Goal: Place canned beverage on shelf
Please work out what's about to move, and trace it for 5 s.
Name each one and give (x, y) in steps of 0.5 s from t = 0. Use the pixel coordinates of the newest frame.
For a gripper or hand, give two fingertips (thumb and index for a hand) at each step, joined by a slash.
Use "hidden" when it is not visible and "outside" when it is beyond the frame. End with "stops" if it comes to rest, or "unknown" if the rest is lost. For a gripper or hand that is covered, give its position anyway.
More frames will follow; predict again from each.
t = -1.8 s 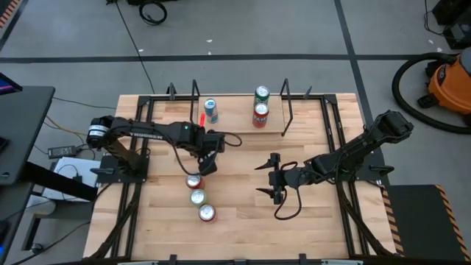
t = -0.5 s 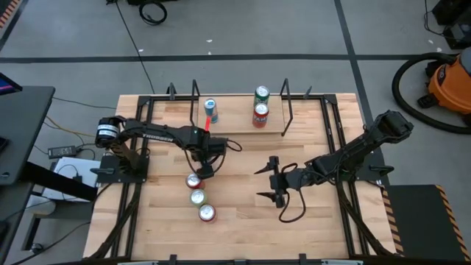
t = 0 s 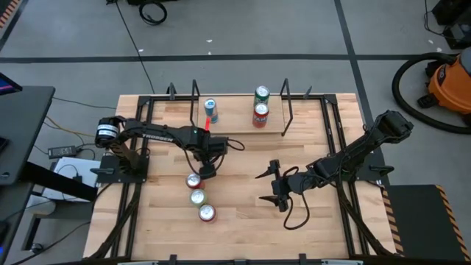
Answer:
pink and white can: hidden hidden hidden (224, 128) (231, 124) (234, 117) (236, 108) (227, 87) (215, 78) (211, 88) (213, 93)
hand on the left: outside outside outside outside outside outside outside (202, 258)/(197, 236) (185, 240)/(179, 218) (184, 241)/(179, 221) (189, 246)/(184, 225)
robot's left gripper: (207, 153)/(210, 169) (209, 150)/(210, 164) (216, 131)/(219, 145) (220, 119)/(223, 133) (230, 116)/(231, 130) (238, 109)/(237, 124) (235, 99)/(235, 114) (224, 78)/(227, 93) (211, 69)/(214, 82) (208, 79)/(210, 91) (211, 87)/(212, 98)

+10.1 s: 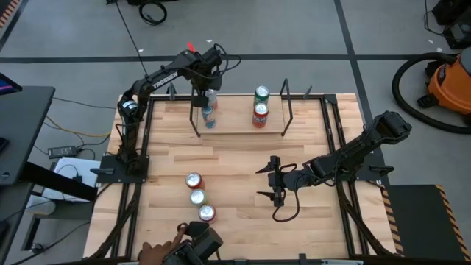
hand on the left: (188, 253)/(184, 226) (185, 254)/(181, 227) (182, 255)/(177, 228) (181, 253)/(175, 227) (182, 251)/(171, 232) (182, 251)/(169, 235) (183, 250)/(173, 232) (184, 248)/(176, 229) stops
robot's left gripper: (207, 87)/(206, 103) (207, 85)/(205, 102) (204, 82)/(203, 99) (206, 78)/(207, 95) (203, 75)/(213, 89) (204, 77)/(215, 89) (211, 76)/(214, 93) (211, 80)/(214, 95) stops

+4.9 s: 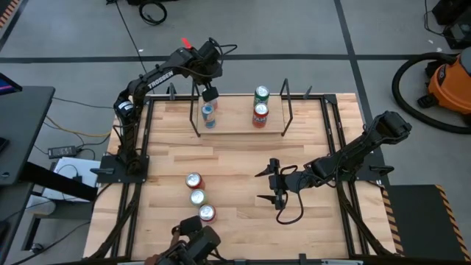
hand on the left: (187, 252)/(177, 230) (186, 250)/(177, 228) (184, 250)/(172, 230) (182, 250)/(168, 232) (180, 251)/(162, 235) (178, 252)/(159, 237) (177, 255)/(158, 240) (178, 256)/(158, 241) (178, 257)/(158, 244) stops
robot's left gripper: (208, 79)/(214, 94) (209, 77)/(215, 92) (207, 76)/(214, 91) (203, 76)/(215, 86) (196, 73)/(208, 86) (192, 77)/(204, 90) (192, 80)/(203, 93) (192, 80)/(203, 93) (191, 81)/(205, 92) stops

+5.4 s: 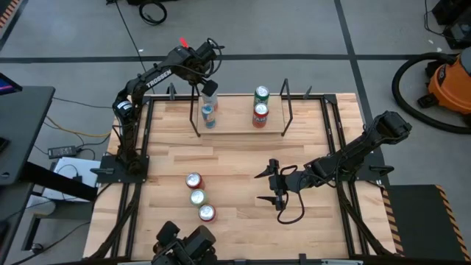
hand on the left: (179, 258)/(158, 246) (177, 256)/(157, 243) (184, 260)/(171, 239) (187, 261)/(180, 237) (188, 259)/(180, 235) (188, 260)/(179, 236) (186, 263)/(177, 242) outside outside outside outside
robot's left gripper: (192, 80)/(206, 90) (192, 78)/(206, 88) (202, 74)/(211, 90) (210, 78)/(212, 96) (209, 81)/(214, 97) (209, 80)/(214, 97) (209, 82)/(213, 98) (206, 90)/(210, 107) (214, 104)/(216, 123) (215, 139)/(215, 160) (209, 159)/(208, 181)

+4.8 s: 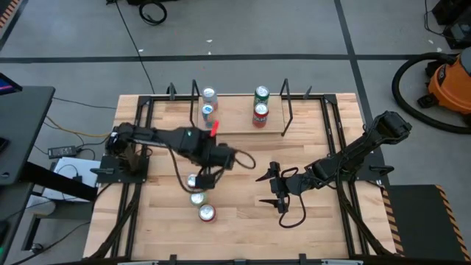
robot's left gripper: (212, 151)/(212, 173) (205, 163)/(206, 184) (195, 155)/(205, 173) (191, 162)/(206, 174) (196, 167)/(210, 180) (193, 170)/(206, 184) stops
robot's right gripper: (259, 201)/(256, 181) (257, 198)/(254, 179) (261, 206)/(256, 187) (266, 210)/(259, 192) (270, 216)/(260, 198) stops

